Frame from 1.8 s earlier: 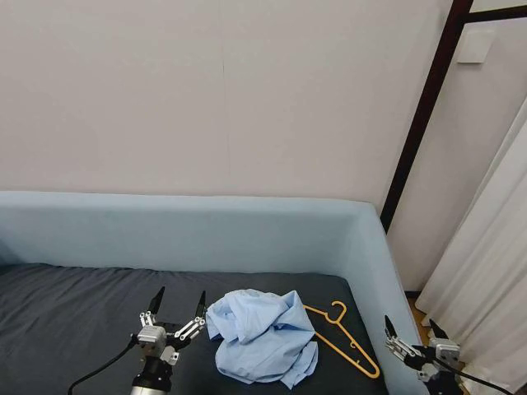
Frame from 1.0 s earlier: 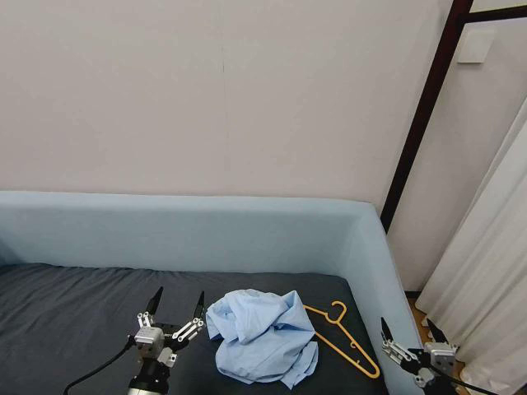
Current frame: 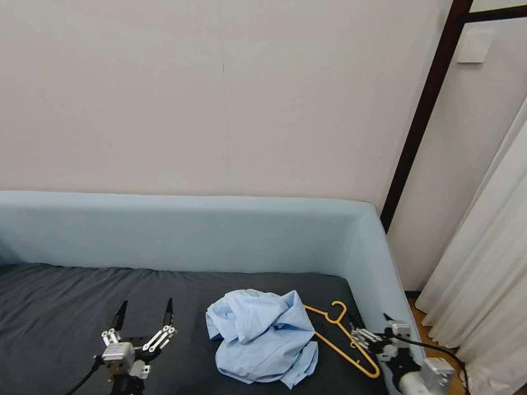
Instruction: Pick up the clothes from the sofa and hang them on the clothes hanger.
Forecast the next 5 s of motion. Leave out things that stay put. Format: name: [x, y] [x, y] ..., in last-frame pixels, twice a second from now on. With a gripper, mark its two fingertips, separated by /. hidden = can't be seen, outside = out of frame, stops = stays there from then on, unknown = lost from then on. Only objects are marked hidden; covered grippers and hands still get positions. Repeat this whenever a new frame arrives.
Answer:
light blue shirt: [263, 337] [263, 337] [263, 337] [263, 337] [261, 334] [265, 314] [270, 281] [279, 228] [281, 331] stops
robot's left gripper: [125, 304]/[167, 301] [76, 322]/[123, 315] [75, 328]/[121, 321] [78, 328]/[123, 321] [75, 325]/[120, 318] [82, 320]/[125, 312] [82, 311]/[123, 300] [90, 307]/[130, 295] [91, 307]/[130, 296] stops
robot's right gripper: [381, 316]/[350, 315] [312, 314]/[288, 318] [291, 311]/[268, 314] [283, 317]/[269, 318] [275, 311]/[274, 311] [283, 226]/[283, 226] [284, 163]/[283, 163] [291, 93]/[291, 93] [282, 290]/[282, 290] [282, 362]/[275, 367] [303, 316]/[281, 326]

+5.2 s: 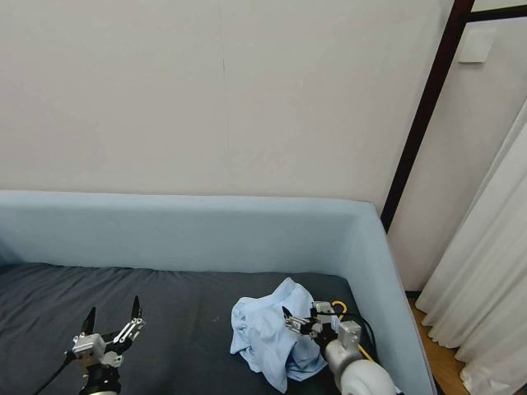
light blue shirt: [282, 331] [282, 331] [282, 331] [282, 330] [275, 311] [264, 298] [259, 317] [257, 331] [266, 334] stops
robot's left gripper: [95, 310]/[134, 299] [79, 314]/[121, 302] [84, 315]/[125, 303] [81, 317]/[123, 305] [81, 317]/[122, 304] [80, 313]/[122, 300] [85, 313]/[125, 301] [99, 312]/[138, 300] [98, 311]/[137, 301] [97, 312]/[136, 302] [94, 315]/[133, 303]
robot's right gripper: [312, 304]/[286, 307] [295, 286]/[270, 283] [301, 304]/[283, 306] [297, 304]/[293, 304] [281, 253]/[281, 253] [268, 169]/[267, 169] [260, 138]/[259, 138] [293, 327]/[293, 327] [332, 336]/[322, 339] [327, 324]/[301, 325] [317, 326]/[299, 327]

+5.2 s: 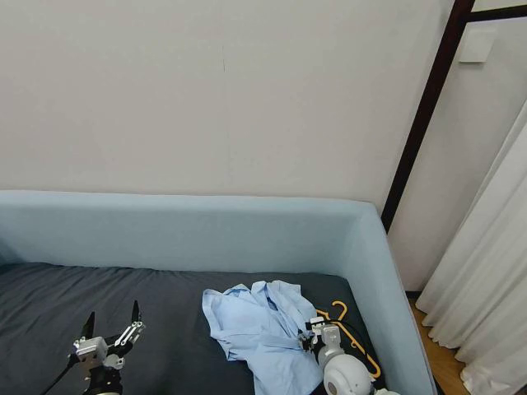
light blue shirt: [268, 335] [269, 335] [271, 325] [269, 298] [257, 272] [249, 259] [249, 265] [245, 298] [244, 298] [244, 300] [246, 302]
robot's left gripper: [94, 315]/[133, 303] [94, 315]/[134, 303] [93, 315]/[133, 303] [110, 293]/[148, 285] [147, 269]/[183, 277] [152, 257]/[187, 264] [149, 255]/[185, 263] [177, 281]/[210, 297] [193, 281]/[227, 300] [185, 257]/[218, 262] [207, 247]/[241, 253]
robot's right gripper: [314, 328]/[300, 330] [308, 337]/[308, 337] [305, 307]/[305, 307] [292, 218]/[292, 218] [263, 197]/[263, 197] [257, 112]/[256, 112] [245, 162]/[245, 163] [245, 206]/[245, 206] [250, 206]/[250, 206] [249, 215]/[249, 215] [247, 218]/[247, 218]

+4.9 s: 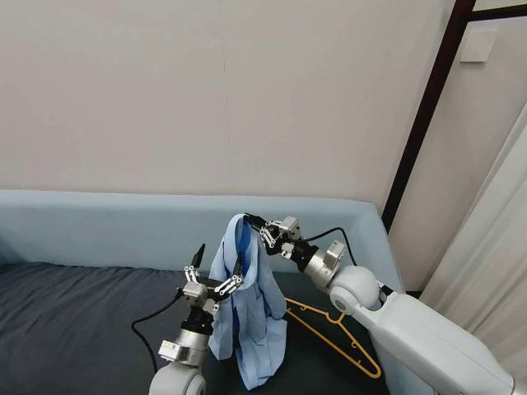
light blue shirt: [246, 302] [246, 302] [241, 298] [240, 299] [240, 299] [239, 306] [243, 315] [246, 317] [246, 316] [244, 315] [243, 312]
robot's left gripper: [205, 246]/[239, 252] [201, 261]/[233, 264] [171, 264]/[205, 267] [186, 259]/[211, 263] [195, 262]/[199, 263] [193, 263]/[194, 263] [201, 270]/[202, 270] [208, 269]/[208, 269] [207, 266]/[207, 266] [199, 263]/[200, 263] [201, 264]/[201, 264]
robot's right gripper: [247, 217]/[247, 217] [246, 219]/[246, 219] [249, 222]/[249, 223] [250, 225]/[250, 225] [250, 227]/[250, 227] [258, 237]/[258, 238] [275, 268]/[266, 276] [288, 309]/[268, 328] [281, 318]/[257, 338] [278, 311]/[263, 322] [273, 316]/[273, 316]

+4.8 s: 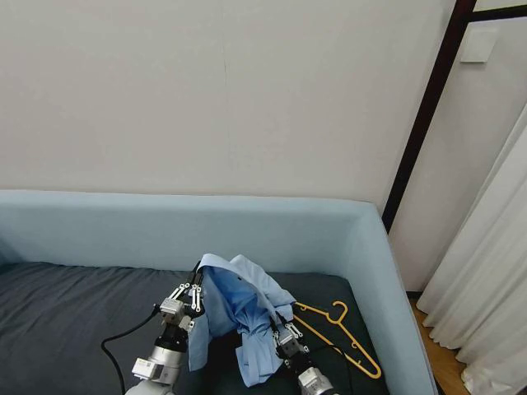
light blue shirt: [244, 314] [242, 309] [257, 258] [255, 286] [256, 333] [254, 347] [252, 347] stops
orange clothes hanger: [331, 332] [331, 332] [331, 332] [331, 332] [331, 332] [331, 332] [331, 332] [331, 332] [331, 332] [331, 323] [331, 311]
robot's left gripper: [199, 264]/[199, 264] [198, 259]/[198, 259] [181, 205]/[181, 205] [178, 191]/[178, 191] [216, 282]/[216, 282] [216, 288]/[216, 288] [213, 286]/[213, 286] [210, 284]/[211, 284] [210, 282]/[210, 282] [212, 279]/[212, 279] [211, 276]/[212, 276]
robot's right gripper: [279, 313]/[271, 318] [279, 294]/[279, 294] [306, 184]/[306, 184] [308, 193]/[307, 193] [303, 292]/[303, 292] [331, 322]/[325, 329] [365, 334]/[347, 348] [353, 322]/[333, 334] [350, 323]/[336, 329] [348, 330]/[339, 334] [344, 330]/[343, 331]

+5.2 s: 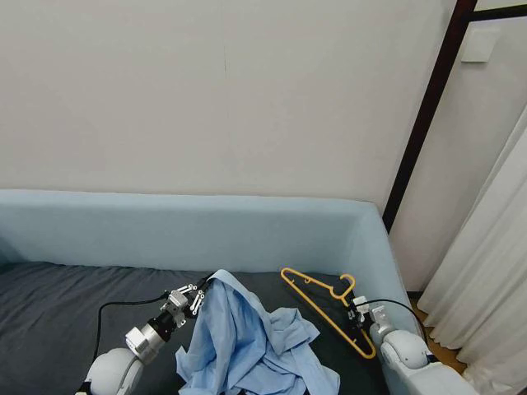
light blue shirt: [251, 343] [250, 344] [248, 344] [246, 344] [245, 344] [245, 345] [240, 343] [231, 340] [232, 334] [233, 327] [237, 323]
orange clothes hanger: [331, 307] [316, 276] [299, 289] [288, 316] [289, 317] [290, 318] [279, 311] [260, 299] [256, 292] [259, 283] [265, 275]
robot's left gripper: [212, 276]/[212, 276] [204, 282]/[204, 282] [199, 277]/[199, 278] [196, 274]/[196, 274] [197, 275]/[197, 275] [199, 279]/[199, 279] [209, 285]/[209, 285] [230, 294]/[230, 295] [239, 299]/[239, 300] [233, 301]/[240, 306] [186, 287]/[210, 311]
robot's right gripper: [347, 311]/[346, 311] [340, 257]/[339, 258] [324, 288]/[324, 288] [312, 321]/[311, 322] [317, 312]/[316, 313] [327, 320]/[326, 321] [305, 307]/[304, 308] [284, 300]/[283, 300] [279, 291]/[278, 292] [283, 283]/[282, 284] [291, 274]/[289, 275]

